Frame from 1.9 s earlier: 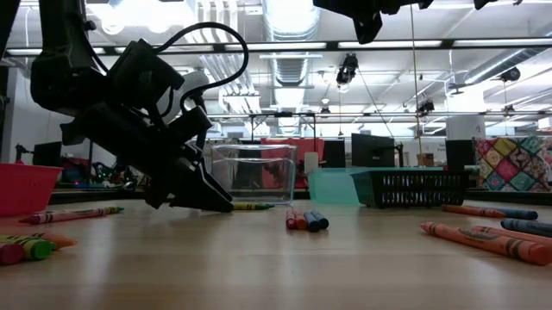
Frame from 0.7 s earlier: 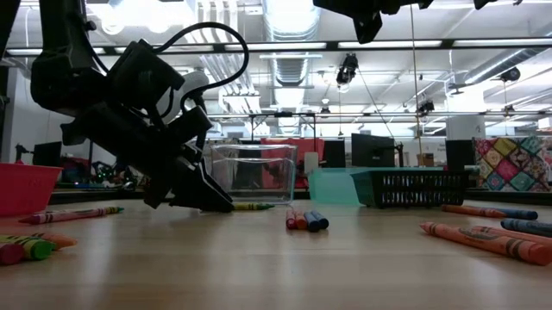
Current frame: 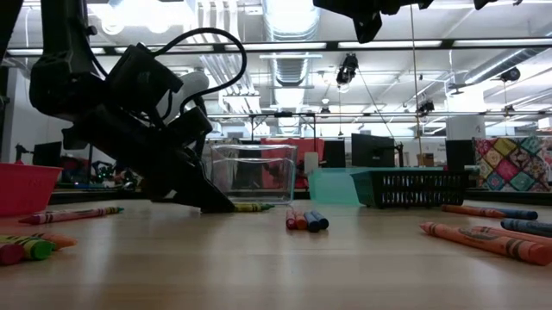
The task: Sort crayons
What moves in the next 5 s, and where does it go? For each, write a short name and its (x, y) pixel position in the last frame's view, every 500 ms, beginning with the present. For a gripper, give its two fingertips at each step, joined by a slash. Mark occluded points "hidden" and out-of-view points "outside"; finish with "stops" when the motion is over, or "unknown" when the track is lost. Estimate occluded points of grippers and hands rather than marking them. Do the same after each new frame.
green crayon with yellow wrapper: (235, 208) (233, 203) (233, 180) (197, 145) (135, 104) (72, 64) hidden hidden hidden hidden hidden
robot's left gripper: (221, 229)/(220, 229) (220, 208)/(220, 208) (222, 186)/(222, 186) (228, 100)/(228, 100) (226, 72)/(226, 72) (61, 60)/(61, 60) outside outside (121, 101)/(121, 97) (169, 81)/(166, 75) (174, 80)/(171, 75)
robot's right gripper: outside/(314, 2) outside/(314, 3) outside/(314, 3) outside/(314, 3) (317, 8)/(316, 12) (319, 24)/(319, 27) (322, 33)/(321, 36) (321, 35)/(321, 38) (324, 39)/(324, 45) (433, 137)/(438, 142) (514, 181)/(521, 182)

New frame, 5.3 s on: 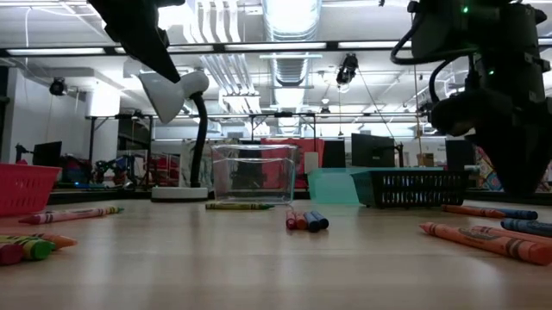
blue crayon: (507, 213) (507, 213) (507, 213) (509, 213) (486, 184) (428, 143) (372, 149) hidden hidden hidden hidden
robot's left gripper: (176, 80)/(174, 76) (177, 80)/(175, 76) (179, 79)/(176, 75) (181, 78)/(178, 73) (188, 80)/(185, 75) (194, 96)/(192, 93) (219, 85)/(218, 84) (214, 99)/(214, 98) (207, 106)/(208, 102) (200, 111)/(201, 106) (176, 130)/(181, 123)
robot's right gripper: (520, 196)/(526, 196) (493, 199)/(499, 199) (486, 212)/(492, 211) (488, 216)/(490, 216) (482, 194)/(483, 194) (401, 107)/(401, 107) (359, 141)/(359, 141) (360, 182)/(360, 182) (357, 188)/(357, 188) (352, 169)/(354, 168) (337, 111)/(339, 112)

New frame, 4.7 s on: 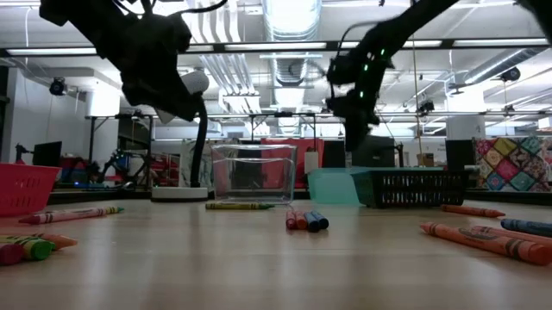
pinkish red crayon: (65, 216) (65, 216) (65, 216) (65, 216) (65, 216) (65, 216) (72, 216) (100, 204) (152, 160) (232, 40) (227, 32)
robot's left gripper: (192, 118)/(194, 113) (168, 132)/(175, 123) (149, 136)/(157, 124) (136, 155)/(143, 145) (94, 175)/(104, 172) (52, 212)/(63, 216) (63, 221)/(72, 225) (74, 226)/(75, 226) (130, 175)/(130, 176) (228, 36)/(228, 36) (213, 24)/(213, 24)
robot's right gripper: (348, 150)/(350, 149) (331, 99)/(333, 101) (310, 70)/(311, 74) (311, 72)/(312, 76) (313, 84)/(314, 88) (309, 103)/(310, 106) (308, 101)/(309, 104) (307, 101)/(309, 104) (299, 95)/(300, 98) (251, 45)/(250, 50) (239, 7)/(237, 19)

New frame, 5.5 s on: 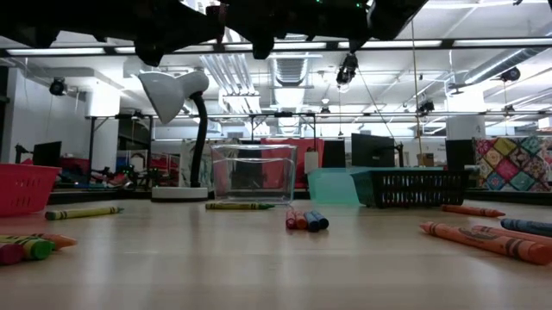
pinkish red crayon: (222, 22) (240, 38) (338, 115) hidden hidden hidden hidden hidden hidden hidden hidden
robot's left gripper: (222, 30)/(222, 30) (221, 32)/(222, 27) (223, 30)/(227, 23) (234, 73)/(237, 74) (235, 75)/(238, 76) (208, 100)/(211, 99) (168, 111)/(172, 108) (135, 149)/(143, 147) (112, 175)/(121, 179) (107, 191)/(115, 199) (107, 198)/(116, 205)
robot's right gripper: outside/(210, 11) (214, 6)/(214, 7) (331, 122)/(331, 122) (388, 170)/(387, 170) (390, 172)/(389, 171) (366, 147)/(366, 148) (344, 121)/(344, 122) (326, 107)/(326, 108) (322, 100)/(321, 102) (319, 100)/(319, 102) (316, 100)/(316, 102)

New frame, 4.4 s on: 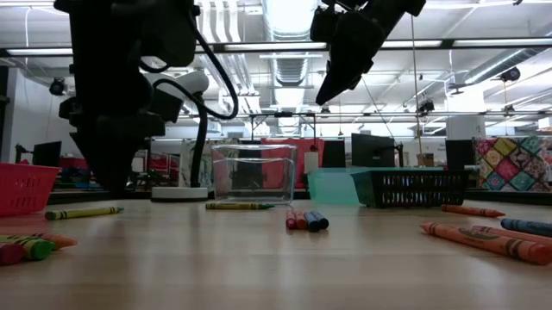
green crayon with yellow wrapper: (84, 213) (84, 213) (84, 213) (85, 213) (87, 213) (90, 213) (93, 214) (95, 214) (103, 183) hidden hidden
robot's left gripper: (108, 189)/(116, 195) (107, 195)/(115, 202) (109, 204)/(118, 211) (112, 207)/(122, 213) (112, 196)/(121, 203) (103, 201)/(112, 208) (103, 211)/(113, 218) (111, 216)/(112, 216) (119, 186)/(119, 186) (83, 126)/(83, 126) outside
robot's right gripper: (320, 100)/(319, 102) (315, 99)/(315, 101) (317, 103)/(317, 105) (317, 103)/(317, 105) (317, 103)/(317, 105) (307, 98)/(307, 100) (304, 96)/(304, 98) (304, 96)/(304, 98) (305, 97)/(305, 99) (308, 103)/(308, 105) (308, 103)/(308, 105)

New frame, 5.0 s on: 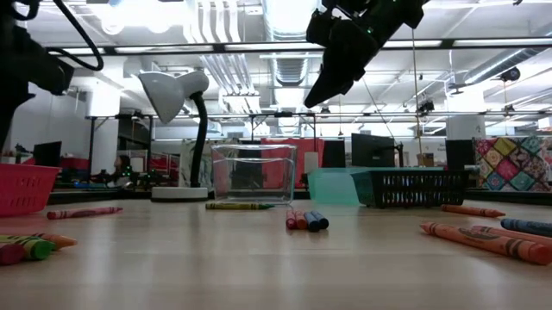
robot's left gripper: outside outside (112, 84)/(117, 82) (156, 58)/(159, 55) (159, 79)/(163, 78) (162, 82)/(165, 82) (166, 78)/(170, 77) (167, 77)/(170, 77) (167, 78)/(171, 77) (171, 76)/(174, 77) (174, 87)/(176, 91)
robot's right gripper: (308, 103)/(308, 105) (309, 105)/(309, 107) (285, 82)/(285, 85) (280, 74)/(281, 78) (268, 125)/(270, 128) (328, 129)/(331, 136) (407, 148)/(412, 151) (325, 166)/(332, 169) (323, 185)/(331, 186) (324, 180)/(332, 181) (325, 178)/(333, 179)

